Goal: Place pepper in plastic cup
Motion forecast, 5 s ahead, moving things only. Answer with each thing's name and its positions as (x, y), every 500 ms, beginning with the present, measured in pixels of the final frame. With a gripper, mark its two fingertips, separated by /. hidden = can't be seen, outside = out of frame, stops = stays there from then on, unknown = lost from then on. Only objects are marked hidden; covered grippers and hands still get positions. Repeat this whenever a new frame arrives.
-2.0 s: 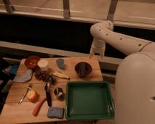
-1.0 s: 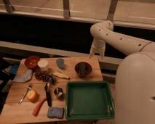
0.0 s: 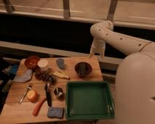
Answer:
robot's right gripper: (91, 58)/(104, 59) (85, 59)/(98, 59) (73, 66)/(86, 65) (65, 69)/(78, 67) (65, 69)/(78, 67) (54, 75)/(68, 72) (48, 86)/(62, 80) (47, 88)/(61, 82) (43, 90)/(57, 83) (36, 98)/(51, 90) (31, 105)/(46, 96)

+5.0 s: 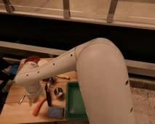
red chili pepper: (39, 107) (39, 107) (39, 107) (39, 107) (39, 107) (39, 107) (37, 107) (36, 105) (39, 97) (43, 85) (47, 74)
robot's right gripper: (31, 105)/(46, 96) (31, 104)/(46, 96) (30, 105)/(46, 97) (25, 108)/(42, 100) (27, 111)/(43, 105) (29, 110)/(44, 105) (34, 108)/(40, 106) (35, 107)/(39, 106) (33, 101)/(37, 99) (36, 87)/(40, 85) (48, 72)/(51, 71)

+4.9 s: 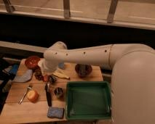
red chili pepper: (46, 76) (50, 69) (53, 63) (56, 59) (58, 57) (58, 57) (59, 59) (61, 62) (61, 63) (59, 62) (62, 62)
robot's right gripper: (45, 74)/(48, 73) (50, 69)/(53, 69) (53, 64)/(56, 63) (59, 55)/(61, 55) (58, 55)/(61, 55) (58, 54)/(61, 55) (60, 57)/(62, 57) (62, 59)/(64, 60) (60, 60)/(66, 62) (54, 59)/(67, 62) (54, 57)/(67, 60)

